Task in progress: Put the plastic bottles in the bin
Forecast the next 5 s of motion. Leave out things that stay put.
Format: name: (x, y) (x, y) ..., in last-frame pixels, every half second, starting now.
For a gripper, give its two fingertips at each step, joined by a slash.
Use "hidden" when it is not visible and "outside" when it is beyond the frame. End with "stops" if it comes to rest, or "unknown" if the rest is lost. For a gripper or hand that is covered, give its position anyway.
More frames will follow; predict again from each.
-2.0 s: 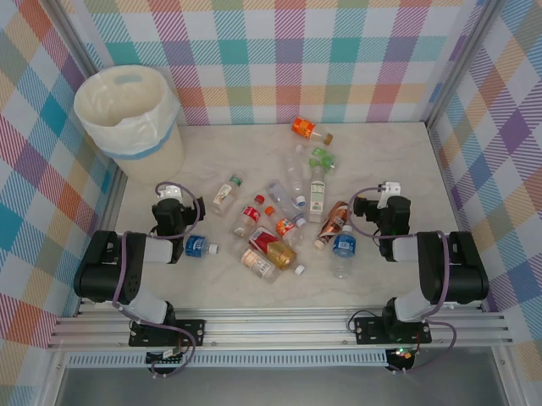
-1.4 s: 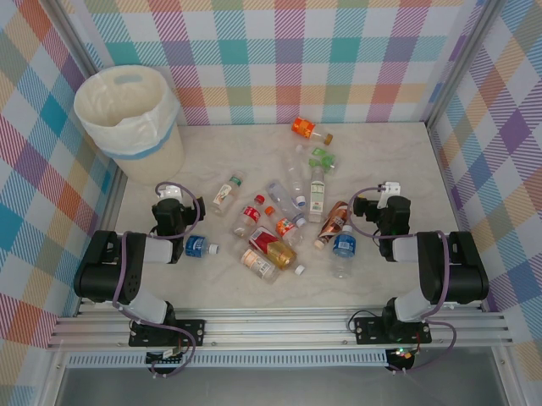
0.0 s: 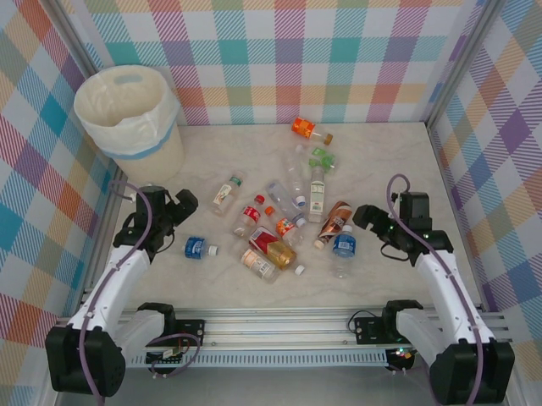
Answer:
blue-label water bottle: (344, 251) (344, 251) (344, 251) (322, 234) (299, 216) (287, 210) (275, 201) (195, 147) hidden hidden hidden
robot's left gripper: (166, 218)/(189, 199) (193, 218)/(211, 199) (214, 220)/(232, 203) (235, 216)/(255, 204) (266, 186)/(279, 182) (282, 182)/(289, 182) (280, 181)/(286, 181) (194, 110)/(204, 107) (60, 79)/(67, 70) (90, 94)/(96, 87) (87, 99)/(114, 77)
robot's right gripper: (357, 216)/(381, 229) (334, 258)/(361, 269) (336, 262)/(354, 267) (338, 248)/(355, 251) (295, 226)/(307, 222) (282, 231)/(291, 225) (280, 229)/(294, 220) (308, 216)/(333, 212) (324, 214)/(350, 215) (322, 216)/(349, 217) (323, 219)/(349, 219)

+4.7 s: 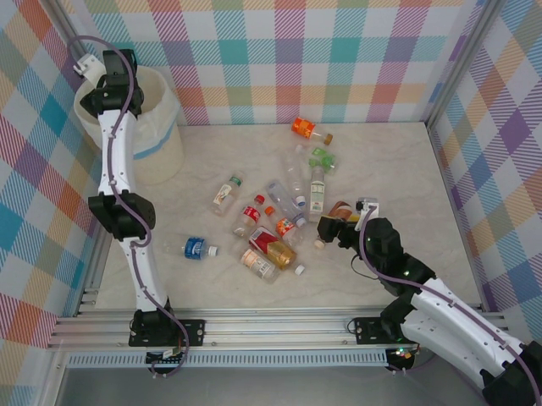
blue-label water bottle: (190, 247) (190, 247) (190, 247) (190, 247) (190, 247) (190, 243) (192, 225) (194, 207) (180, 164) (158, 117) hidden
robot's left gripper: (88, 103)/(107, 85) (87, 97)/(115, 77) (82, 110)/(113, 86) (130, 166)/(159, 143) (170, 245)/(193, 222) (181, 262)/(197, 236) (182, 263)/(195, 246) (190, 244)/(203, 230) (184, 156)/(198, 147) (120, 108)/(138, 95) (72, 104)/(88, 89)
robot's right gripper: (322, 217)/(349, 218) (323, 220)/(349, 221) (318, 220)/(346, 217) (315, 214)/(344, 211) (314, 217)/(342, 213) (314, 218)/(342, 214) (314, 219)/(342, 215) (312, 216)/(340, 212) (308, 210)/(335, 208) (307, 205)/(334, 203) (311, 202)/(338, 201)

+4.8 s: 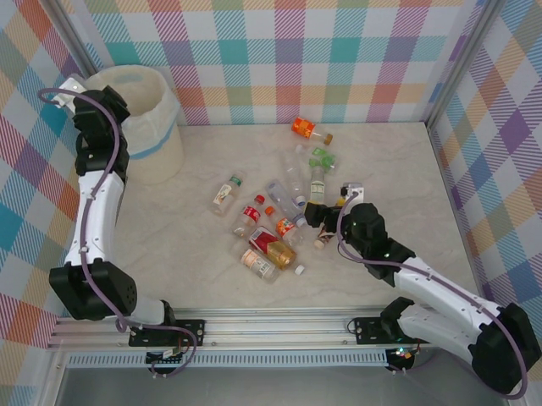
brown coffee bottle: (334, 223) (334, 223) (334, 223) (334, 223) (334, 223) (334, 223) (335, 223) (333, 223) (334, 224) (328, 212) (307, 200)
robot's left gripper: (87, 108)/(103, 93) (81, 93)/(99, 81) (97, 108)/(117, 97) (101, 105)/(126, 91) (111, 100)/(139, 83) (121, 104)/(147, 82) (126, 132)/(140, 103) (163, 163)/(179, 138) (197, 171)/(216, 152) (219, 175)/(237, 160) (270, 187)/(287, 182)
robot's right gripper: (309, 202)/(337, 201) (312, 202)/(339, 202) (311, 206)/(338, 206) (309, 210)/(336, 210) (311, 212)/(339, 214) (320, 228)/(347, 239) (312, 232)/(336, 242) (323, 239)/(336, 244) (326, 240)/(336, 244) (329, 235)/(339, 236) (300, 222)/(309, 220)

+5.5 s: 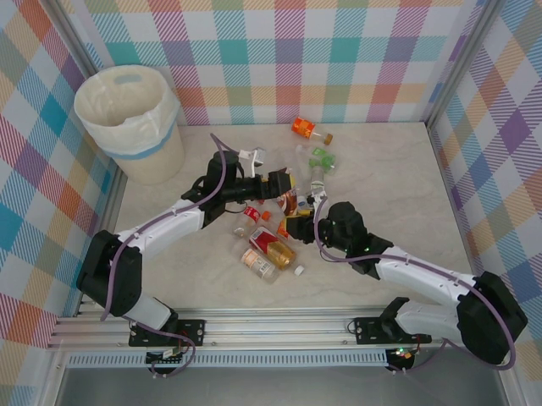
brown coffee bottle: (287, 196) (281, 194) (275, 192) (251, 175) (189, 121) (144, 87) (134, 81) hidden hidden hidden hidden
robot's left gripper: (278, 186)/(294, 183) (284, 184)/(294, 182) (276, 183)/(288, 181) (246, 161)/(262, 160) (176, 107)/(198, 104) (111, 72)/(134, 65) (110, 74)/(132, 67) (118, 92)/(146, 80) (124, 98)/(153, 83) (127, 98)/(152, 79) (154, 112)/(178, 94)
robot's right gripper: (285, 219)/(292, 215) (281, 219)/(288, 216) (278, 218)/(296, 209) (294, 206)/(321, 204) (305, 206)/(333, 208) (306, 207)/(335, 210) (307, 206)/(336, 209) (308, 206)/(336, 210) (309, 213)/(339, 216) (305, 217)/(334, 219) (304, 213)/(331, 216)

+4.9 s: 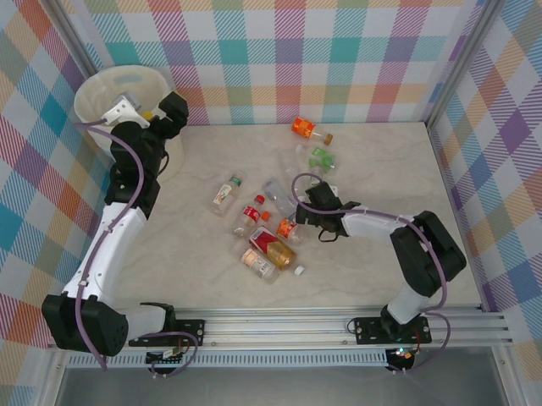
clear square bottle with white label: (317, 195) (316, 186) (310, 176) (285, 173) (277, 174) (276, 175) (259, 161) (219, 130) (135, 97) (108, 97) (123, 96)
robot's left gripper: (151, 112)/(174, 94) (170, 121)/(187, 99) (186, 141)/(198, 118) (239, 135)/(256, 123) (248, 147)/(268, 138) (259, 143)/(267, 140) (253, 137)/(262, 134) (182, 103)/(193, 96) (72, 96)/(78, 81) (51, 114)/(54, 98) (53, 115)/(63, 79)
robot's right gripper: (304, 213)/(332, 216) (309, 211)/(326, 213) (301, 200)/(317, 199) (279, 196)/(290, 190) (274, 196)/(282, 188) (273, 198)/(281, 190) (272, 197)/(286, 184) (289, 190)/(311, 179) (293, 190)/(317, 181) (290, 193)/(313, 184) (290, 193)/(313, 184)

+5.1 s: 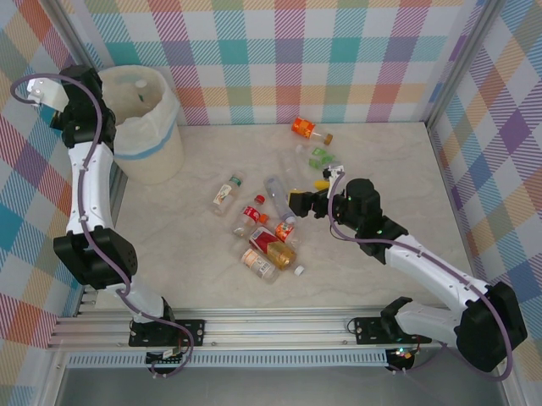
red and gold bottle: (275, 250) (275, 250) (275, 250) (275, 250) (275, 246) (274, 234) (266, 216) (253, 205) (246, 202) (245, 200) (241, 200)
robot's left gripper: (56, 113)/(69, 78) (116, 123)/(139, 96) (153, 152)/(178, 132) (177, 167)/(203, 150) (184, 175)/(209, 160) (187, 177)/(212, 162) (211, 196)/(230, 179) (232, 194)/(249, 180) (239, 191)/(250, 182) (238, 189)/(248, 181) (228, 186)/(240, 178)
robot's right gripper: (290, 193)/(313, 184) (281, 199)/(303, 191) (289, 252)/(306, 242) (290, 275)/(305, 263) (295, 273)/(304, 265) (294, 257)/(300, 251) (283, 241)/(289, 236) (264, 226)/(270, 222) (259, 226)/(265, 222) (255, 230)/(268, 220) (262, 217)/(288, 204)

